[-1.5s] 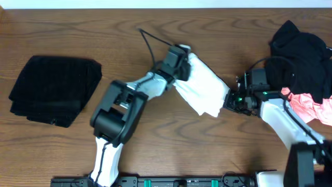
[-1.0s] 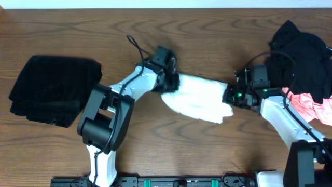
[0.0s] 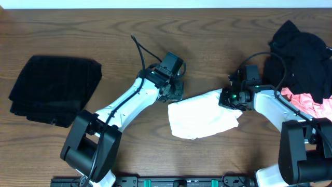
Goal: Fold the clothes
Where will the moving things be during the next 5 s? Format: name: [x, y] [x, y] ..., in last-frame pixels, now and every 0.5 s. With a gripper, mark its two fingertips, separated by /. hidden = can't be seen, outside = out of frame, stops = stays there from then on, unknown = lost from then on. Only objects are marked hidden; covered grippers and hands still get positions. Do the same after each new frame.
robot's left gripper: [176, 93]/[179, 93] [169, 119]/[170, 120] [177, 105]/[179, 105] [183, 111]/[183, 111] [147, 110]/[148, 110] [172, 94]/[172, 94] [181, 105]/[181, 105] [158, 111]/[158, 111] [151, 100]/[151, 100] [175, 89]/[177, 90] [179, 102]/[181, 103]
robot's right gripper: [220, 102]/[220, 102] [220, 102]/[220, 102] [221, 102]/[221, 102] [221, 102]/[221, 102] [221, 103]/[221, 103] [221, 103]/[221, 103] [221, 103]/[221, 103] [220, 104]/[220, 104] [220, 103]/[220, 103] [223, 91]/[223, 91] [229, 115]/[229, 115]

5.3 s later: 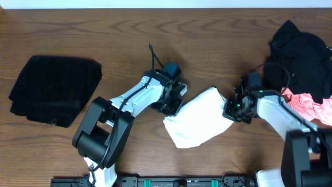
white garment: [199, 118] [201, 114] [204, 109] [206, 105] [209, 106] [212, 106] [217, 108] [219, 109] [212, 105] [210, 104] [213, 106]
robot's left gripper: [176, 114]/[177, 115] [175, 118]/[175, 118] [180, 102]/[187, 104] [186, 95]/[199, 96] [193, 101]/[205, 103] [199, 102]/[209, 104] [202, 105]/[212, 107] [209, 113]/[216, 114] [190, 99]/[198, 97] [188, 95]/[199, 93] [203, 107]/[211, 106]
robot's right gripper: [225, 116]/[225, 116] [217, 81]/[217, 81] [216, 84]/[216, 84] [225, 90]/[225, 90] [235, 103]/[235, 103] [232, 110]/[232, 110] [229, 109]/[229, 109] stops

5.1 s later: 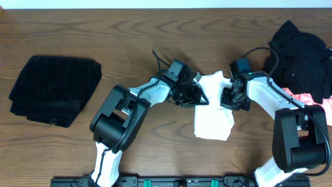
white garment: [214, 106] [213, 104] [218, 108] [212, 103] [187, 72] [113, 34] [54, 47] [40, 77] [41, 92] [43, 92] [44, 92]
robot's left gripper: [203, 105]/[210, 105] [206, 99]/[213, 97] [212, 104]/[218, 103] [209, 97]/[210, 97] [182, 64]/[183, 64] [99, 31]/[99, 30] [28, 42]/[29, 42] [32, 87]/[32, 86] [36, 112]/[34, 97] [1, 119]/outside [12, 81]/[12, 80]
robot's right gripper: [228, 107]/[228, 107] [228, 108]/[228, 108] [228, 108]/[228, 108] [229, 108]/[229, 108] [245, 94]/[245, 94] [244, 97]/[244, 97] [240, 98]/[240, 98] stops

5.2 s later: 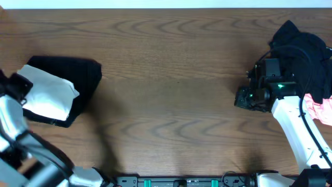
white garment: [44, 92] [52, 89] [60, 87] [68, 89] [80, 96] [80, 96] [81, 96] [80, 95] [78, 92] [76, 90] [75, 90]
folded black garment: [55, 89] [62, 85] [68, 83] [75, 86] [82, 91] [82, 92] [83, 93] [83, 92] [81, 89] [80, 86] [80, 86]
robot's left gripper: [19, 85]/[19, 84] [41, 84]/[42, 84] [53, 88]/[53, 87] [58, 91]/[58, 90] [66, 108]/[76, 93] [60, 98]/[71, 88] [68, 99]/[69, 98] [69, 90]/[69, 90] [63, 91]/[72, 87] [33, 82]/[58, 69] [33, 109]/[69, 97]
robot's right gripper: [239, 101]/[239, 101] [239, 102]/[239, 102] [239, 103]/[239, 103] [239, 101]/[239, 101] [239, 100]/[239, 100] [239, 99]/[239, 99] [239, 99]/[239, 99] [239, 100]/[239, 100] [239, 101]/[239, 101] [239, 95]/[239, 95] [234, 64]/[249, 61]

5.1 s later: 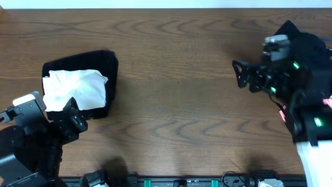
robot's left gripper: [35, 112]/[71, 100] [37, 114]/[73, 102] [37, 114]/[73, 102] [37, 114]/[73, 102] [37, 114]/[73, 102] [37, 114]/[73, 102] [37, 114]/[73, 102] [37, 113]/[73, 102] [62, 104]/[98, 104] [86, 108]/[116, 111] [93, 113]/[121, 117]
robot's right gripper: [233, 62]/[260, 55] [240, 77]/[272, 66] [239, 87]/[269, 77] [247, 112]/[281, 100] [236, 118]/[264, 110] [231, 123]/[257, 115] stops

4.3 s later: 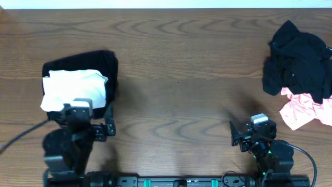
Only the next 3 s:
robot's left gripper: [77, 103]/[109, 105] [92, 113]/[120, 117] [95, 112]/[123, 116] stops

